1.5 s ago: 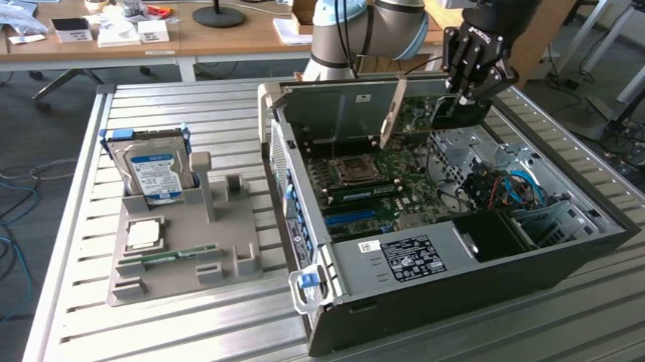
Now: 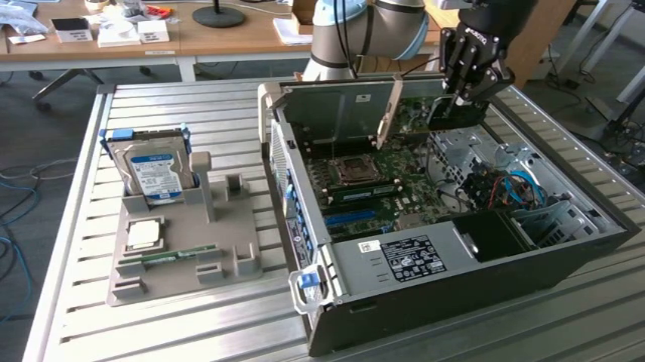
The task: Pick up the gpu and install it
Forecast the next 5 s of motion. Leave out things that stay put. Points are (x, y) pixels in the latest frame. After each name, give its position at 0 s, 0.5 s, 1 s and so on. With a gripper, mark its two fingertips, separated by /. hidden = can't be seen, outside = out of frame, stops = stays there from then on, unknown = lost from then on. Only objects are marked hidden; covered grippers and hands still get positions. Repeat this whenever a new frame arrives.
graphics card with metal bracket: (433, 115) (432, 116) (430, 118) (429, 120) (427, 122) (425, 124) (423, 126) (421, 128) stops
gripper: (449, 101)/(455, 109) (447, 103)/(453, 111) (445, 107)/(451, 114) (443, 110)/(448, 118) (443, 110)/(448, 118) (440, 111)/(445, 119) (438, 114)/(443, 122) (436, 117)/(442, 125) stops

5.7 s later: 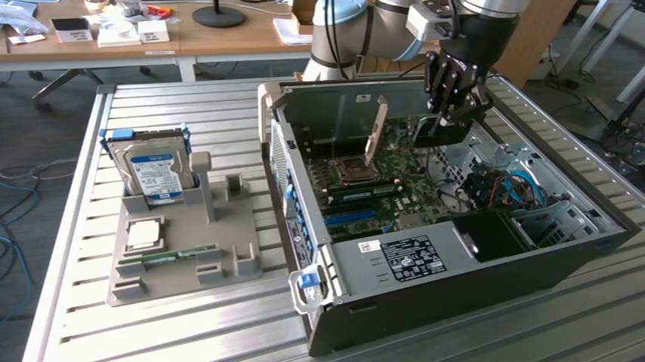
graphics card with metal bracket: (419, 132) (419, 132) (418, 133) (417, 134) (417, 134) (417, 134) (417, 135) (416, 138) (413, 140) (409, 142) (404, 143)
gripper: (434, 121)/(440, 128) (434, 121)/(439, 128) (434, 121)/(439, 129) (433, 122)/(439, 130) (433, 122)/(438, 130) (433, 122)/(438, 130) (433, 124)/(438, 132) (434, 128)/(440, 135) (430, 129)/(435, 137) (425, 131)/(430, 139) (420, 132)/(425, 140)

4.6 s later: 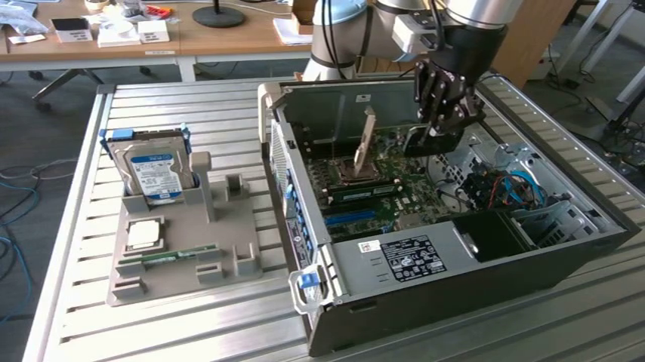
graphics card with metal bracket: (408, 142) (403, 143) (399, 144) (396, 145) (394, 145) (392, 146) (390, 147) (388, 150) (384, 154) (382, 157) (380, 161)
gripper: (424, 131)/(429, 139) (419, 132)/(424, 140) (416, 133)/(421, 141) (415, 133)/(420, 141) (409, 135)/(413, 143) (408, 135)/(412, 143) (407, 136)/(412, 144) (405, 139)/(410, 147) (402, 143)/(407, 151) (400, 147)/(405, 155) (398, 150)/(402, 159)

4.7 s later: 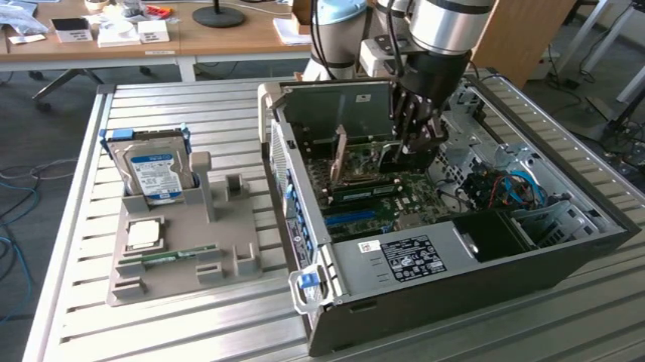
graphics card with metal bracket: (381, 159) (379, 162) (378, 165) (376, 168) (375, 171) (372, 174) (370, 178) (367, 182) (365, 185) stops
gripper: (399, 148)/(404, 156) (397, 152)/(401, 160) (395, 154)/(399, 162) (396, 157)/(401, 165) (394, 160)/(398, 168) (391, 163)/(395, 172) (388, 167)/(392, 176) (386, 171)/(390, 179) (384, 174)/(388, 182) stops

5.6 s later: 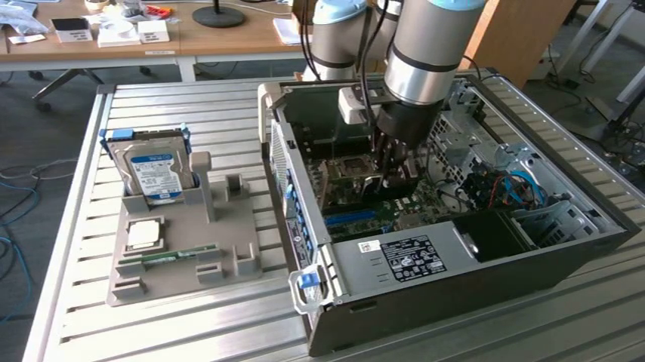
graphics card with metal bracket: (363, 191) (361, 193) (359, 195) (357, 197) (356, 198) (355, 199) (353, 199) stops
gripper: (382, 180)/(386, 189) (381, 183)/(384, 191) (379, 185)/(382, 193) (377, 186)/(380, 195) (376, 188)/(379, 196) (375, 188)/(378, 197) (374, 189)/(377, 198) stops

